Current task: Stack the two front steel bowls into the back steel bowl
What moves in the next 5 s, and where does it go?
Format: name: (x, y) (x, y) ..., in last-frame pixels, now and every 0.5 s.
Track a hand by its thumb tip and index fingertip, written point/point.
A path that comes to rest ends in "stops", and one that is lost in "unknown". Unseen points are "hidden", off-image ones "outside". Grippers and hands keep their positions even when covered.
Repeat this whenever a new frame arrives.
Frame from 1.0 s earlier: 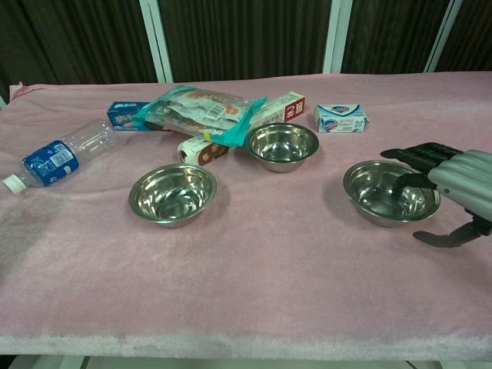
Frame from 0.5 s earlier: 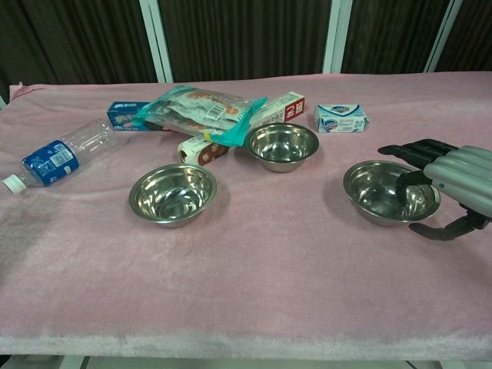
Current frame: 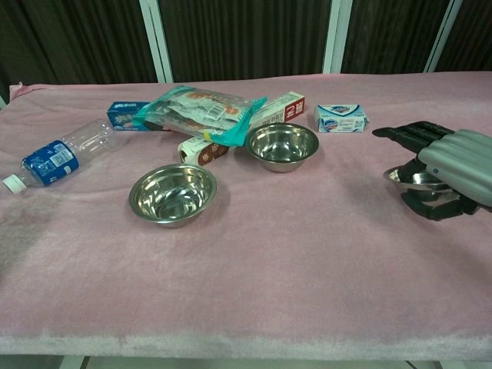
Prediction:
steel bowl: (425, 178) (377, 88) (303, 116) (283, 136) (283, 140) (283, 143) stops
steel bowl: (173, 195) (173, 195) (173, 195) (173, 195) (173, 195) (173, 195) (173, 195) (173, 195) (173, 195) (173, 195) (199, 184)
right robot hand: (402, 195)/(404, 181) (351, 99)/(351, 87) (280, 125)/(278, 116) (257, 143)/(257, 131) (253, 144)/(247, 110) (296, 146)/(264, 81) (434, 150)/(397, 62) outside outside outside outside
left robot hand: outside outside outside outside outside outside outside (58, 253)/(98, 183) (143, 238)/(176, 195) (157, 222)/(168, 215) (170, 183)/(177, 184)

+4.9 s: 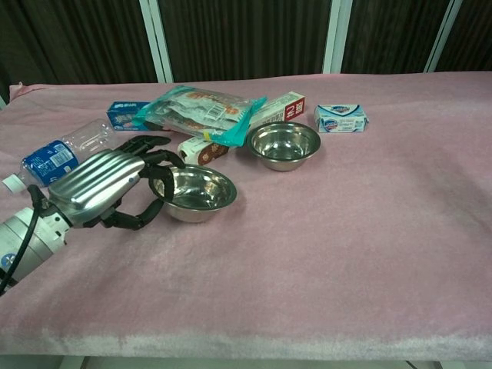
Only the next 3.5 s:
steel bowl: (284, 145) (284, 145) (284, 145) (284, 145) (286, 144) (287, 144) (296, 148) (301, 150)
steel bowl: (193, 193) (221, 150) (262, 94) (274, 118) (282, 132) (285, 136) (296, 145) (301, 149)
steel bowl: (284, 147) (284, 147) (284, 147) (284, 147) (286, 146) (287, 146) (296, 150) (301, 151)
teal snack bag: (201, 114) (201, 114) (201, 114) (201, 114) (201, 114) (202, 113) (210, 117) (214, 120)
left robot hand: (161, 201)/(168, 199) (203, 113)/(213, 123) (244, 62)/(254, 64) (259, 88)/(267, 92) (256, 124)/(264, 121) (261, 157)/(274, 120) (248, 159)/(267, 108) (105, 156)/(127, 87)

